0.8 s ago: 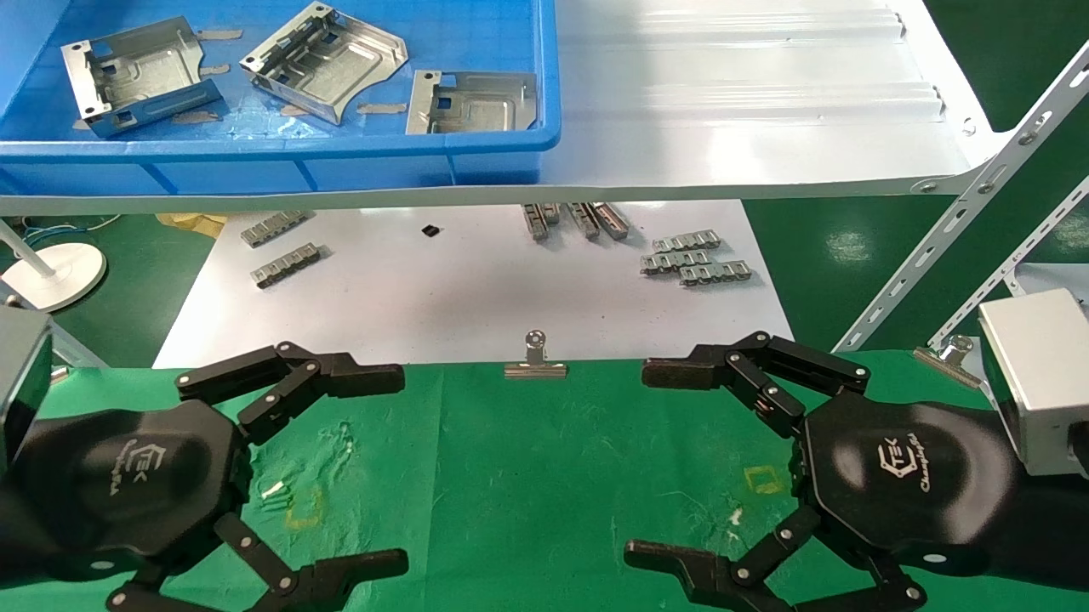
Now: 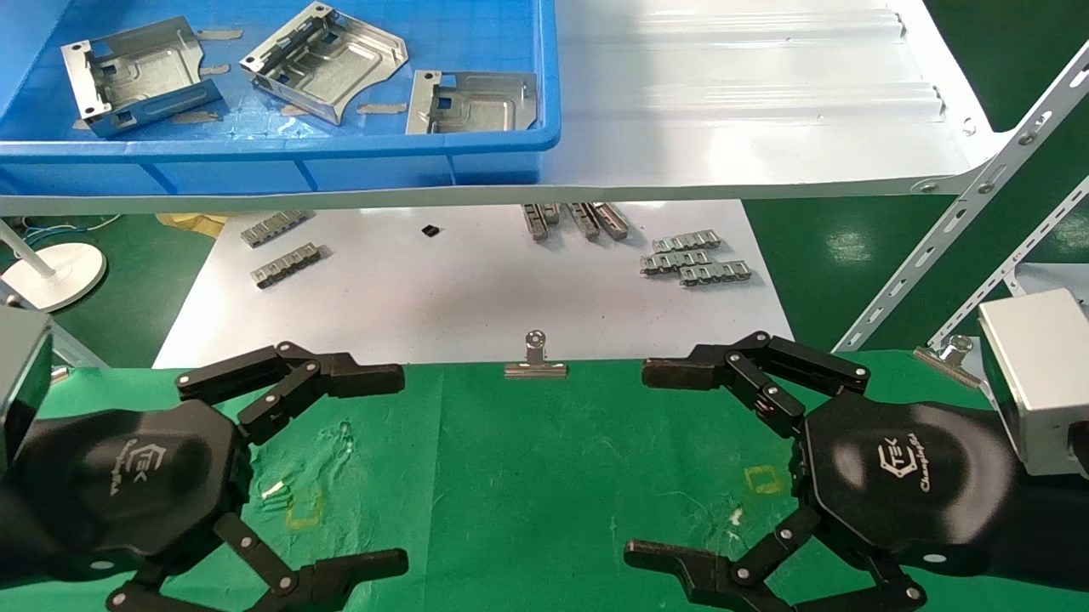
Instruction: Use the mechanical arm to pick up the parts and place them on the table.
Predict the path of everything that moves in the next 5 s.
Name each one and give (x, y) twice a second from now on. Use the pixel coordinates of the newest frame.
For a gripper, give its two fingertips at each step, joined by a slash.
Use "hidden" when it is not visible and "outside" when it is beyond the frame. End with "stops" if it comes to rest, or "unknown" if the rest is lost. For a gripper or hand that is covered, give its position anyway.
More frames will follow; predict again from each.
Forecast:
stamped metal bracket: (327, 63) (327, 63) (327, 63) (327, 63) (327, 63) (327, 63) (327, 63) (347, 34) (386, 58) (336, 273) (286, 488)
robot's left gripper: (398, 537)/(395, 389) (398, 537)/(395, 389) (393, 501)/(386, 359) (373, 118)/(324, 44) (356, 29)/outside (342, 44)/(284, 13) (330, 49)/(293, 29) (327, 3)/outside (372, 49)/(366, 37) (349, 322)/(347, 309) (301, 428)/(303, 417)
robot's right gripper: (636, 558)/(642, 375) (626, 542)/(633, 384) (610, 501)/(615, 411) (604, 466)/(606, 441) (604, 458)/(605, 449) (604, 458)/(605, 449) (604, 458)/(605, 449) (604, 466)/(606, 441) (609, 499)/(614, 413) (626, 542)/(633, 384) (635, 558)/(641, 375)

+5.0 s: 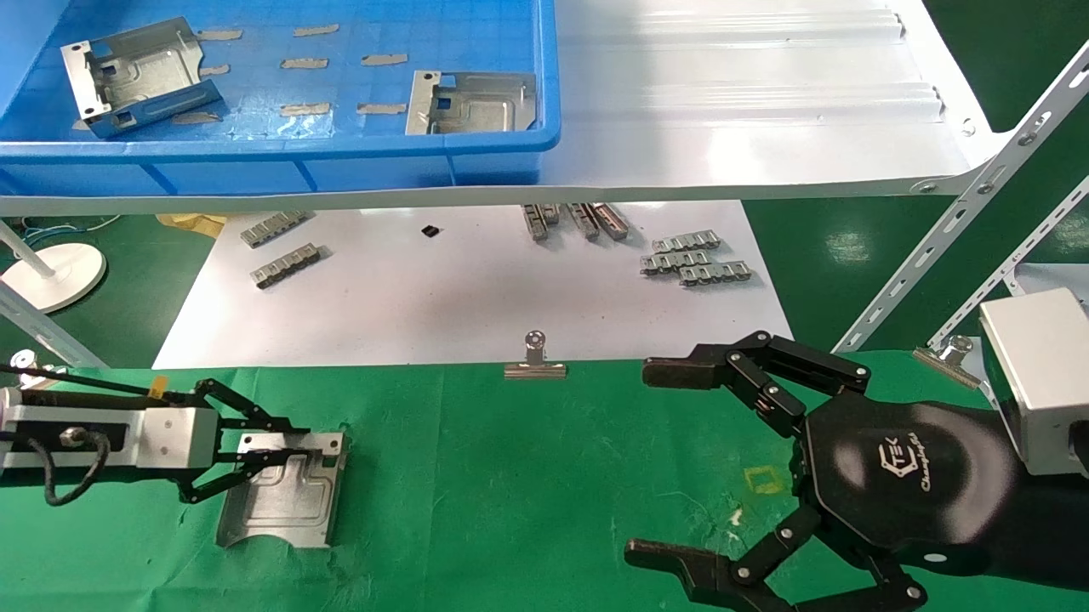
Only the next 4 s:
robot's left gripper: (301, 428)/(303, 417) (307, 425)/(307, 404) (310, 424)/(303, 376) (314, 425)/(303, 354) (339, 407)/(321, 328) (362, 407)/(344, 318) (385, 451)/(371, 340) (399, 548)/(397, 396) (398, 546)/(397, 395)

